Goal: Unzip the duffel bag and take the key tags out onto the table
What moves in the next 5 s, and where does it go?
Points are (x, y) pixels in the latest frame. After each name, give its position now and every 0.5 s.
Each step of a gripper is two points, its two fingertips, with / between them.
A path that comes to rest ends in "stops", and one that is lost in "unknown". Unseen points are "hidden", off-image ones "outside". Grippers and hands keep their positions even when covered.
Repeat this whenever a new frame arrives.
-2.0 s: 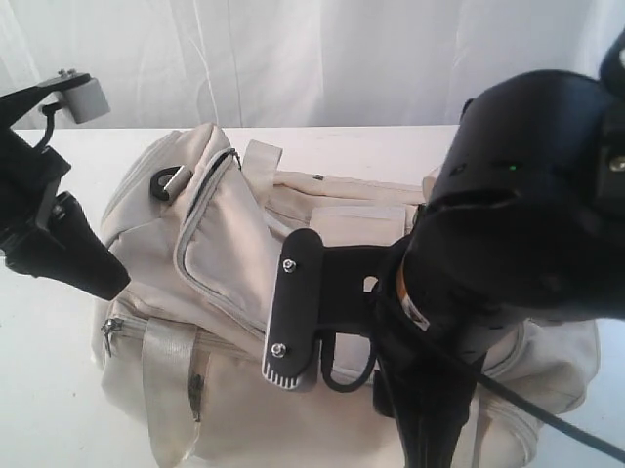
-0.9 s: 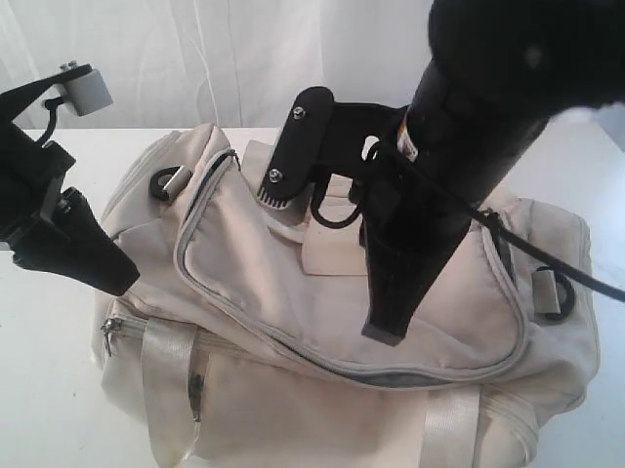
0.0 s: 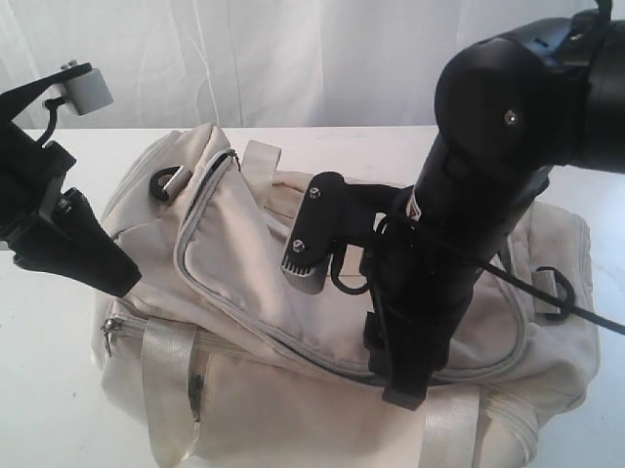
beige duffel bag: (348, 304) (350, 300) (353, 296) stops
robot's right gripper: (376, 374)/(386, 314) (388, 387)/(394, 346) (402, 203)/(403, 199) (387, 135)/(389, 131) (400, 69)/(402, 66) (422, 114)/(435, 112) (404, 52)/(448, 52) (305, 203)/(305, 202) (347, 169)/(347, 169) (318, 129)/(318, 129) (264, 170)/(264, 170)

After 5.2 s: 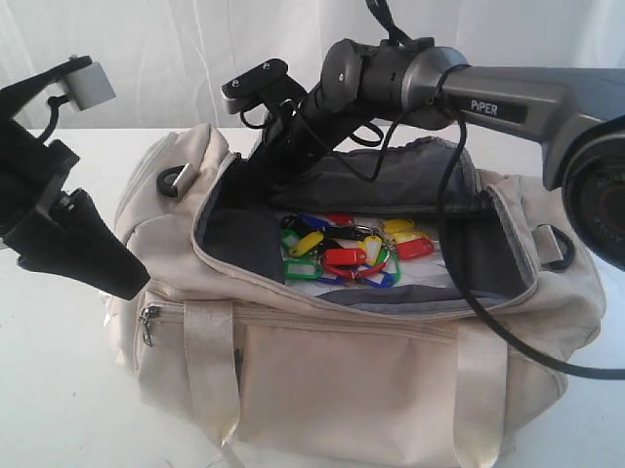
bunch of colourful key tags: (355, 249) (355, 249) (355, 249) (355, 249) (355, 249) (353, 248) (350, 248) (346, 247) (329, 194) (313, 130) (296, 66)
robot's left gripper: (141, 287)/(143, 289) (141, 287)/(143, 289) (167, 270)/(168, 272) (257, 184)/(260, 186) (390, 220)/(393, 222) (366, 233)/(423, 264) (359, 243)/(406, 272) (364, 250)/(381, 262) (383, 187)/(396, 195) (393, 124)/(406, 131) (346, 5)/(361, 14)
robot's right gripper: (257, 181)/(257, 181) (270, 72)/(270, 72) (474, 12)/(474, 12) outside outside stops

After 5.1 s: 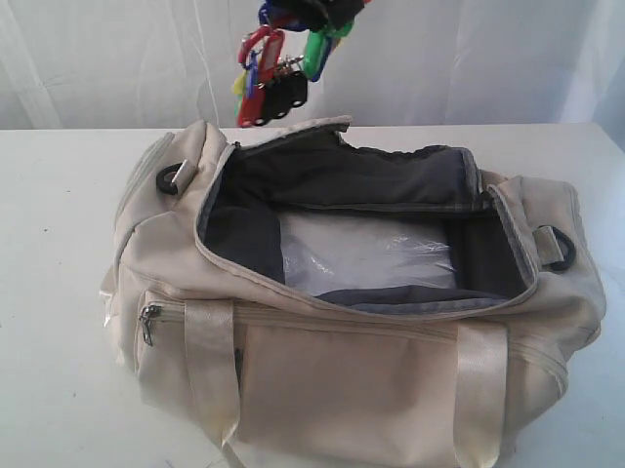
beige duffel bag: (353, 292) (353, 292) (354, 292) (364, 294) (372, 295) (370, 295) stops
bunch of colourful key tags: (293, 54) (131, 208) (46, 317) (74, 337) (88, 343) (83, 349) (74, 351) (65, 353) stops
robot's left gripper: (310, 6)/(325, 16) (11, 162)/(28, 172) (69, 287)/(82, 294) (128, 323)/(140, 330) (132, 316)/(159, 333) (100, 269)/(145, 297) (21, 240)/(25, 242) outside outside outside outside

